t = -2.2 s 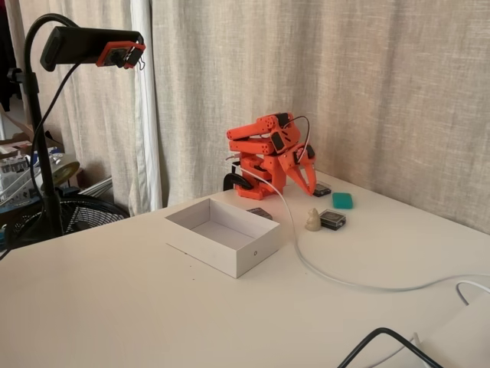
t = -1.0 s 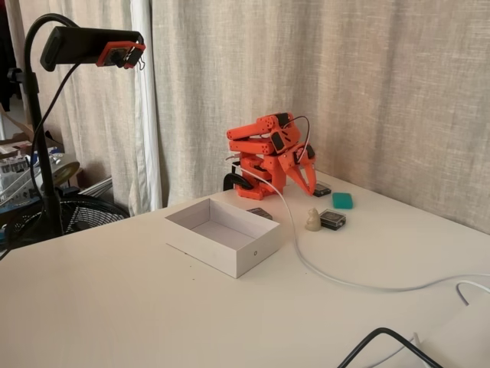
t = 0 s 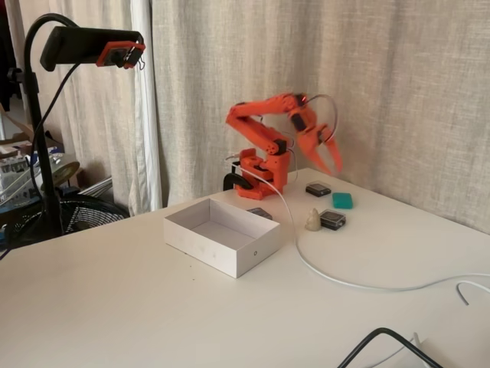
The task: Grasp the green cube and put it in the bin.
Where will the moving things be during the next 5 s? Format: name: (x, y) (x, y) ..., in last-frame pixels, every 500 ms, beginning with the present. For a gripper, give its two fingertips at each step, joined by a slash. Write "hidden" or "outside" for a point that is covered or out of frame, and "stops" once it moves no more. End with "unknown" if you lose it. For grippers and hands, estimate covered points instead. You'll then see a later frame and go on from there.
green cube: (342, 200) (342, 200) (342, 200) (342, 200) (342, 200) (339, 201) (337, 201) (336, 201) (348, 200) (358, 185) (288, 187)
gripper: (332, 177)/(338, 174) (347, 154)/(371, 147) (333, 186)/(358, 184) (319, 193)/(343, 194) (326, 200)/(350, 199) (323, 205)/(347, 204) (323, 207)/(341, 206) (325, 208)/(338, 206) (333, 209)/(346, 206) (374, 189)/(388, 180) (278, 198)/(292, 192)

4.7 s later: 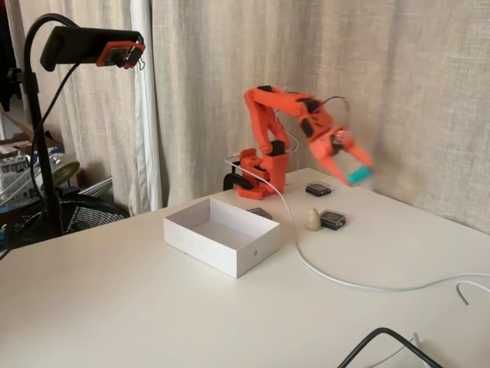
green cube: (359, 175) (241, 195) (234, 232) (230, 242) (229, 245) stops
gripper: (356, 187)/(372, 178) (238, 205)/(247, 200) (219, 210)/(229, 207) (269, 200)/(290, 188) (341, 166)/(357, 144) (318, 194)/(336, 184) (314, 195)/(314, 195) stops

